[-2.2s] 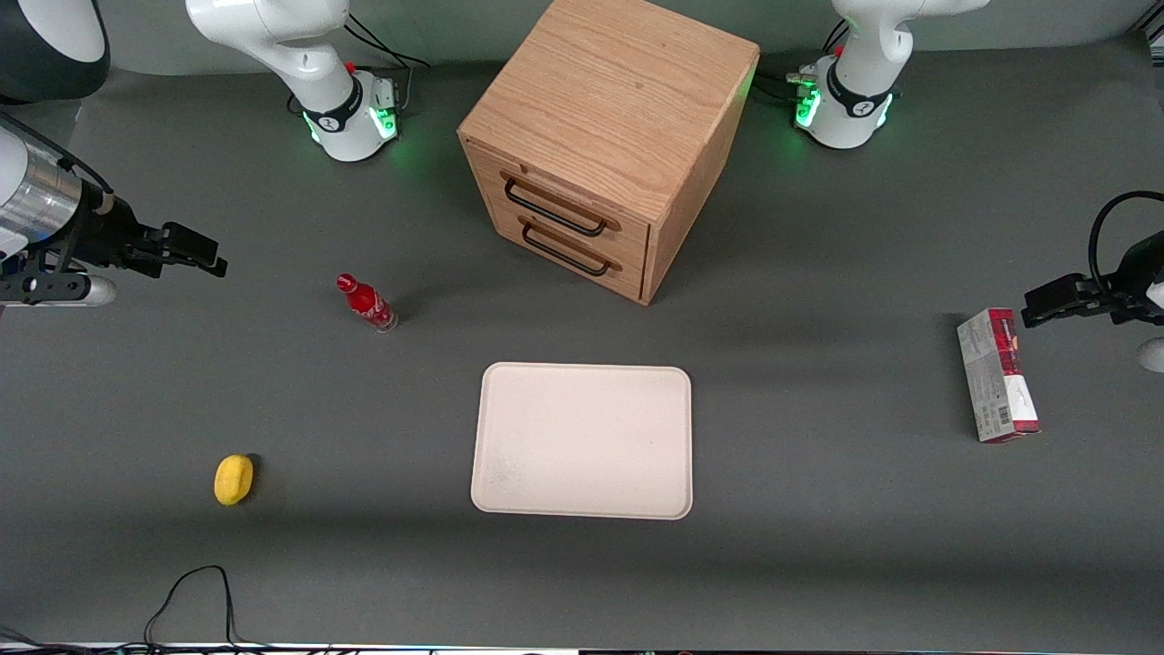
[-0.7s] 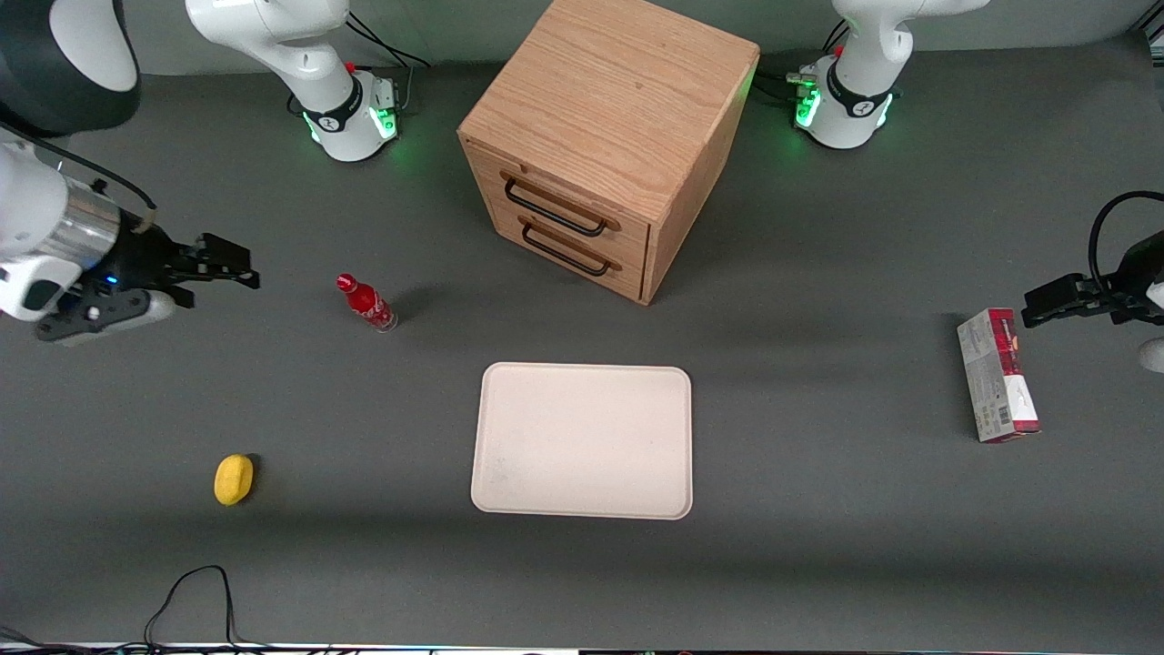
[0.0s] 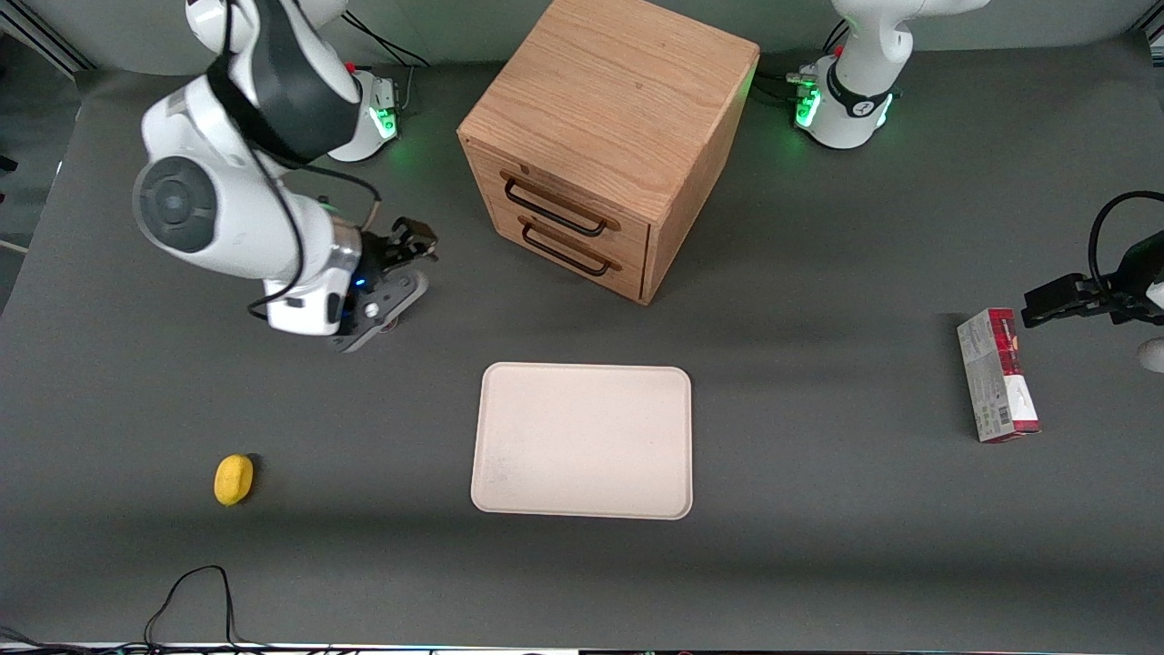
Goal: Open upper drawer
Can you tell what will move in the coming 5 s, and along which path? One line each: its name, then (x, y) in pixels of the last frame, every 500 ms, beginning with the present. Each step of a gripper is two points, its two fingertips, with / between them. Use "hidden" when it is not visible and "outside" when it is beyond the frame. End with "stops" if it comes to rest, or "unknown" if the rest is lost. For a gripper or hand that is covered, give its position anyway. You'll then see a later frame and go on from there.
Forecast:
wooden upper drawer with black handle: (595, 146) (595, 146) (595, 146) (595, 146) (595, 146) (595, 146) (594, 147) (593, 148) (591, 153) (581, 167) (571, 185)
gripper: (382, 298)/(430, 258) (464, 263)/(499, 216) (491, 236)/(520, 185) (509, 232)/(536, 181) (514, 240)/(542, 190) (519, 247)/(546, 197) (523, 253)/(548, 203) (523, 259)/(546, 209) (517, 274)/(541, 224) (505, 288)/(531, 239) (496, 306)/(524, 258)

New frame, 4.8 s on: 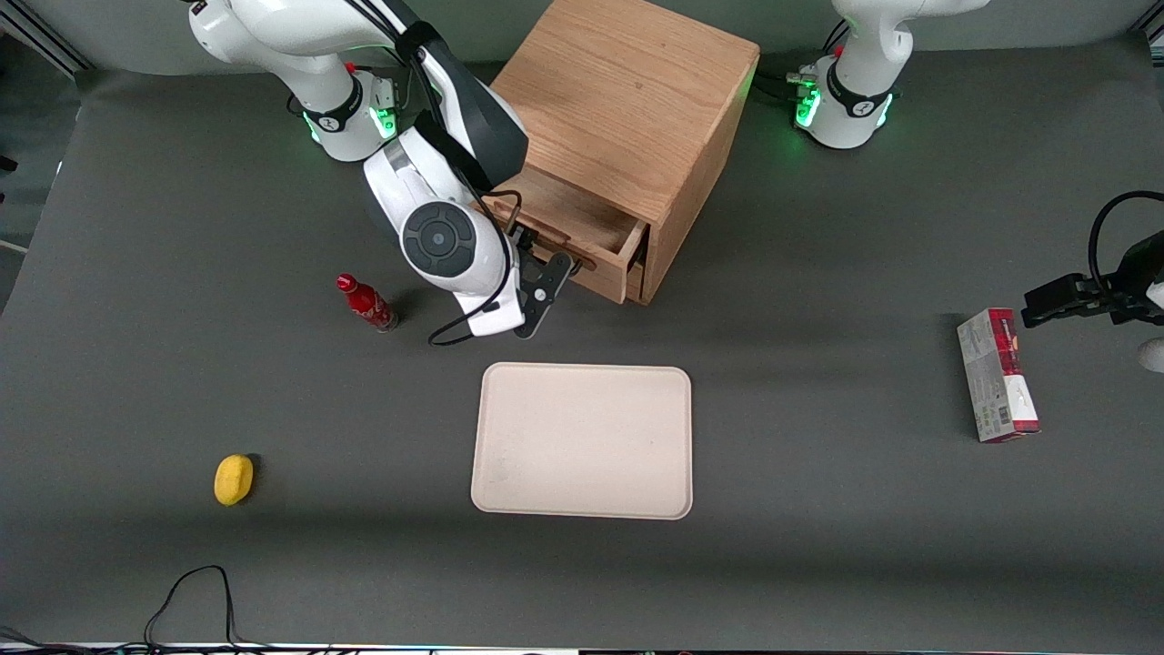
wooden upper drawer with black handle: (575, 178) (562, 198) (555, 211) (549, 220) (544, 230) (536, 241) (530, 252) (523, 261) (518, 271) stops
gripper: (499, 301)/(526, 253) (488, 320)/(517, 272) (475, 337)/(506, 288) (470, 346)/(499, 296) (467, 363)/(496, 312) (451, 377)/(481, 327) (443, 388)/(474, 337) (437, 398)/(469, 348) (427, 411)/(461, 361) (417, 408)/(452, 357) (337, 367)/(379, 317)

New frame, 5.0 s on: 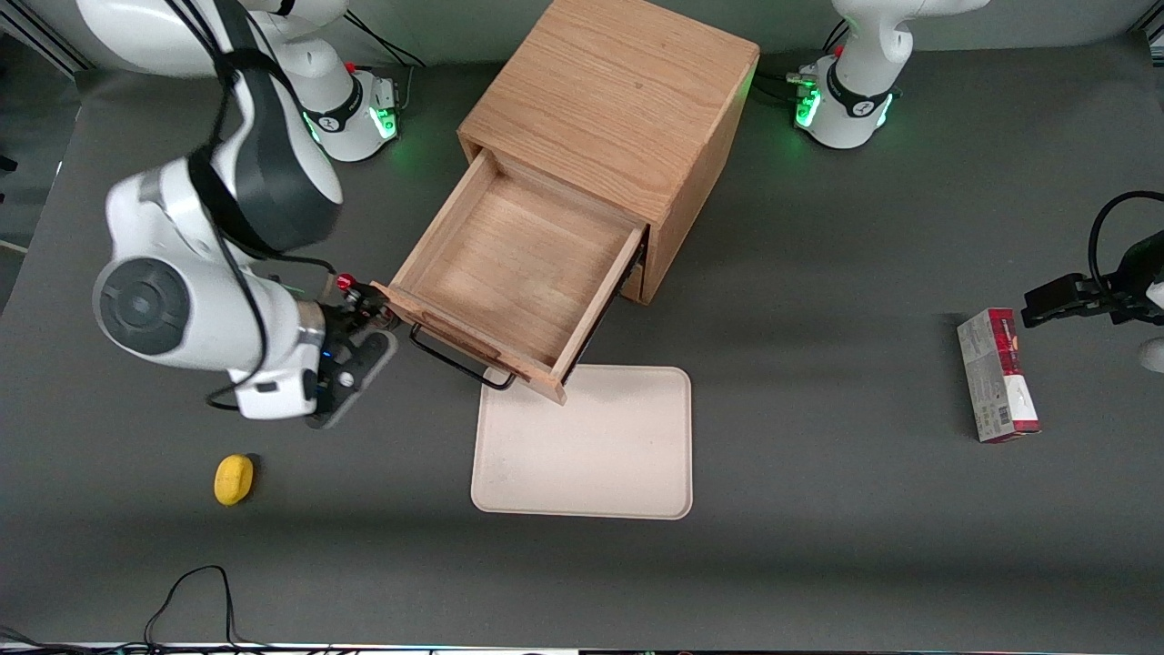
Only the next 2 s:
gripper: (341, 370)/(383, 319) (241, 295)/(296, 260) (191, 289)/(252, 270) (182, 285)/(244, 271) (179, 261)/(242, 245)

